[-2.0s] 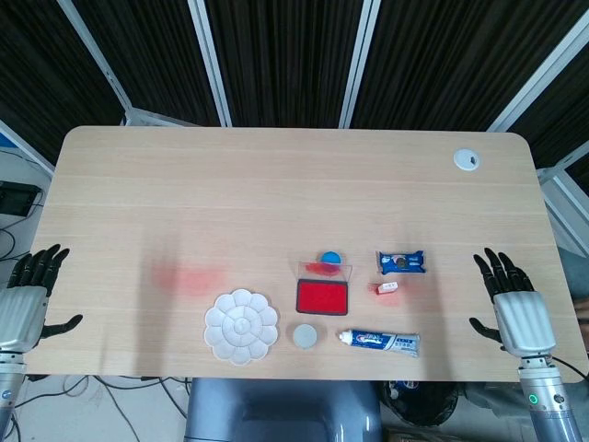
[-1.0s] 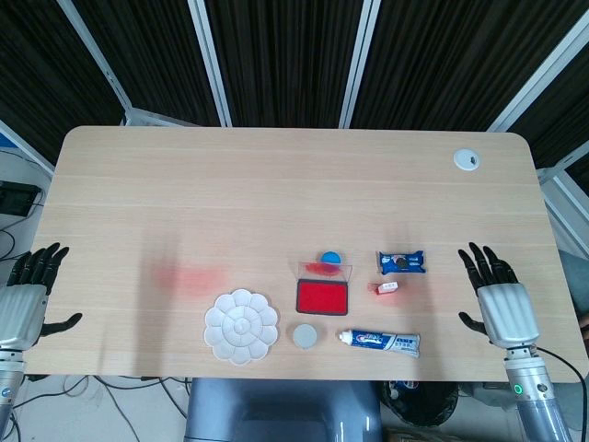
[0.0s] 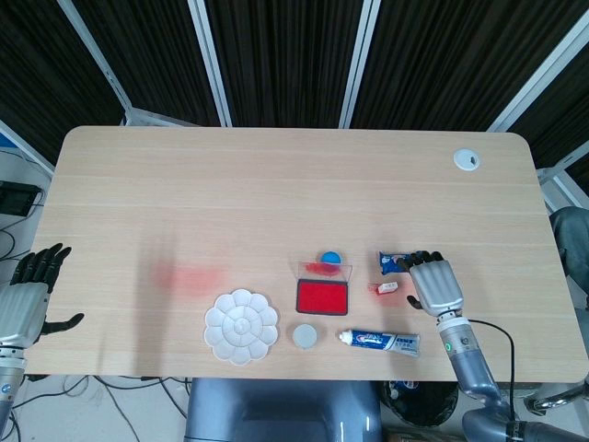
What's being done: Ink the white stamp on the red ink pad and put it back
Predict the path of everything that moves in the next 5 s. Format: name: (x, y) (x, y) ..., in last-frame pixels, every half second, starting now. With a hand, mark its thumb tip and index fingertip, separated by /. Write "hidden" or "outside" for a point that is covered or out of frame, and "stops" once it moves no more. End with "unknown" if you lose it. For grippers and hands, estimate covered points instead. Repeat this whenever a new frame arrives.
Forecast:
white stamp: (387, 288) (387, 288) (387, 288) (387, 288) (387, 286) (386, 286) (384, 288) (359, 293) (332, 296) (326, 297) (321, 297)
right robot hand: (408, 296)/(399, 261) (393, 298)/(387, 268) (386, 296)/(381, 274) (384, 293)/(381, 279) (384, 291)/(382, 281) (384, 291)/(382, 281) (380, 293)/(378, 282) (356, 299)/(354, 288) (329, 304)/(327, 293) (323, 304)/(320, 293) (318, 305)/(315, 294)

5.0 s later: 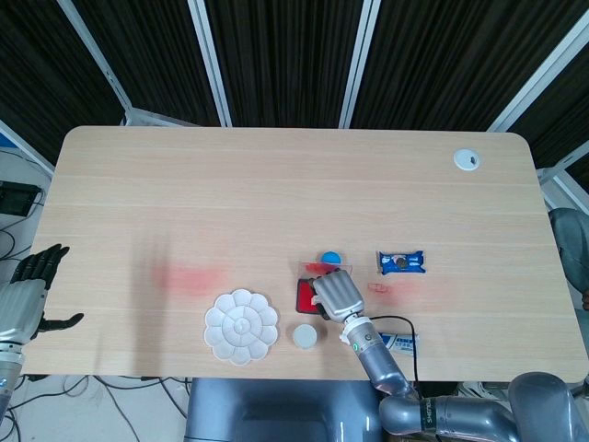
white stamp: (321, 297) (319, 297) (319, 295) (321, 293) (322, 292) (341, 287) (375, 283) (383, 285) stops
right robot hand: (318, 305)/(315, 294) (316, 304)/(313, 293) (315, 301)/(313, 290) (316, 300)/(314, 289) (318, 298)/(315, 287) (338, 293)/(336, 282) (371, 289)/(370, 278) (378, 291)/(378, 280) stops

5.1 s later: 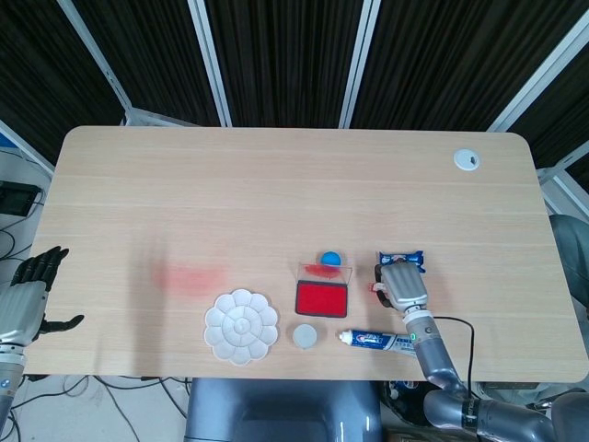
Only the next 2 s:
right robot hand: (378, 292)/(378, 282) (379, 295)/(379, 284) (380, 296)/(380, 286) (382, 299)/(379, 277) (383, 304)/(375, 265)

